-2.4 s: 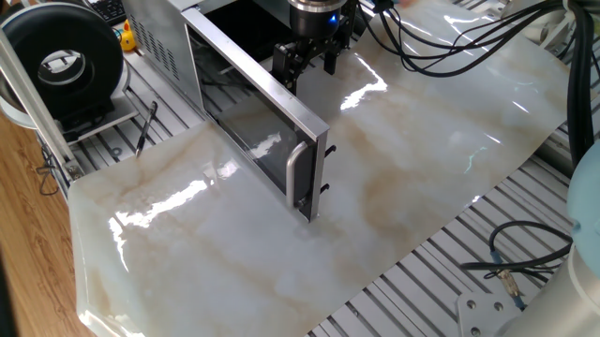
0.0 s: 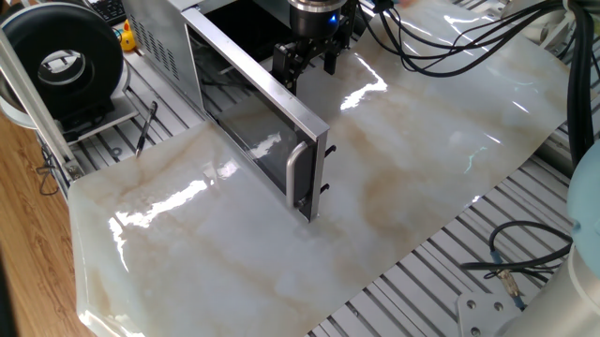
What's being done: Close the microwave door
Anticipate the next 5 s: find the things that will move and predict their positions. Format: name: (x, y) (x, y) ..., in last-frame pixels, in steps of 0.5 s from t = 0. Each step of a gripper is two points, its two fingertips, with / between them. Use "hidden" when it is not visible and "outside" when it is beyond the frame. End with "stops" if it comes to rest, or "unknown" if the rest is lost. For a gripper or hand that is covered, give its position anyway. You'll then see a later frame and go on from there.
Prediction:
gripper: (290, 93)/(326, 73) (290, 93)/(326, 73) (290, 93)/(326, 73) (304, 86)/(304, 86) (294, 78)/(295, 78) (295, 75)/(296, 75) (292, 72)/(292, 71) (300, 71)/(301, 71) (304, 69)/(305, 68) (304, 65)/(304, 65) (318, 53)/(319, 53)

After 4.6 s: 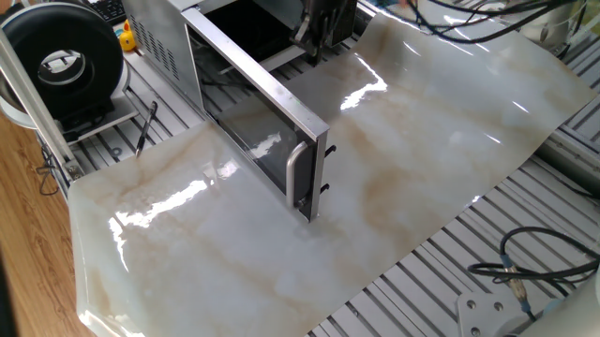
gripper: (309, 62)/(310, 61) (320, 50)/(320, 49) (317, 45)/(317, 45) (304, 44)/(304, 43) (292, 50)/(293, 50) (266, 64)/(267, 64) (251, 77)/(252, 77) (239, 88)/(240, 87) (245, 89)/(246, 89) (249, 88)/(249, 88) (256, 84)/(257, 83)

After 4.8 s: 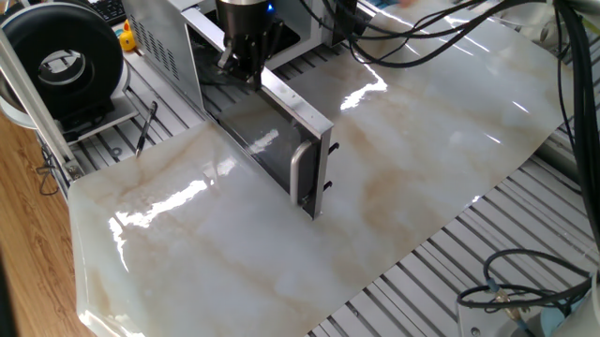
microwave door: (258, 119) (264, 113) (268, 109) (273, 103) (276, 100) (279, 96) (283, 89) (286, 82) (286, 83) (288, 72) (289, 62)
gripper: (251, 87)/(252, 87) (260, 82)/(260, 81) (268, 77)/(268, 76) (272, 73)/(272, 72) (267, 72)/(267, 72) (274, 66)/(275, 66) (286, 54)/(286, 54) (275, 57)/(276, 57) (280, 55)/(280, 55) (291, 43)/(291, 42) (298, 30)/(299, 30)

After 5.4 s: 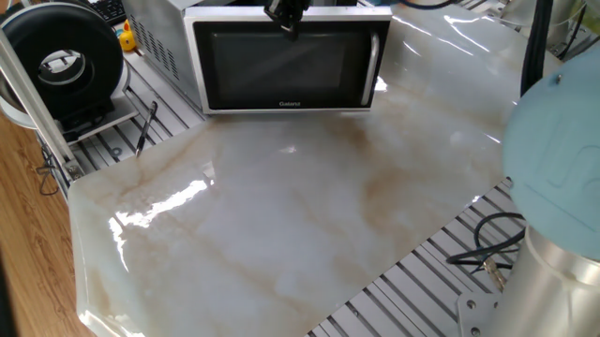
microwave door: (289, 60) (288, 59) (287, 55) (286, 51) (285, 50) (283, 46) (282, 43) (282, 43) (279, 39) stops
gripper: (289, 39)/(289, 38) (298, 37)/(298, 37) (303, 27)/(303, 27) (294, 28)/(295, 27) (304, 26)/(304, 26) (300, 22)/(300, 21) (289, 20)/(289, 20) (291, 18)/(292, 18) (279, 15)/(280, 14) (267, 16)/(268, 16) (275, 17)/(275, 17)

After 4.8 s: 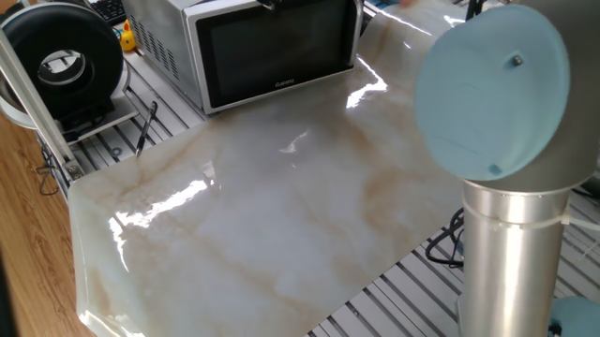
microwave door: (278, 37) (277, 35) (272, 30) stops
gripper: (272, 17)/(272, 17) (275, 15)/(276, 14) (268, 11)/(268, 10) (261, 11)/(261, 11) (276, 4)/(276, 4) outside outside outside outside outside outside

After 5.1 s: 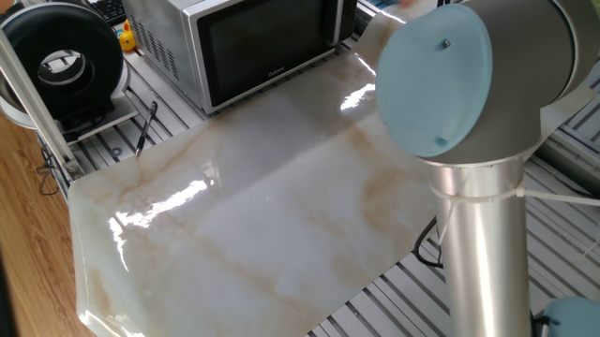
gripper: outside outside outside (282, 5)/(282, 5) (286, 15)/(287, 14) (287, 16)/(287, 15) (285, 13)/(285, 12) outside outside outside outside

